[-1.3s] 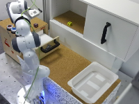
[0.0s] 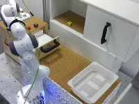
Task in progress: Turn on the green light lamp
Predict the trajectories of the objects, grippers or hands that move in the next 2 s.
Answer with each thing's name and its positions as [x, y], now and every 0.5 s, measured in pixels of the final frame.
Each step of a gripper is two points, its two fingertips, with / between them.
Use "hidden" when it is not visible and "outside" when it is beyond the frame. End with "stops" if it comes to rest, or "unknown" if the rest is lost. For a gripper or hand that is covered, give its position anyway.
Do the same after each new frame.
gripper: [20, 24]/[16, 26] [18, 27]/[18, 27] [19, 28]/[18, 28] [19, 29]/[18, 29] [18, 25]/[17, 26]

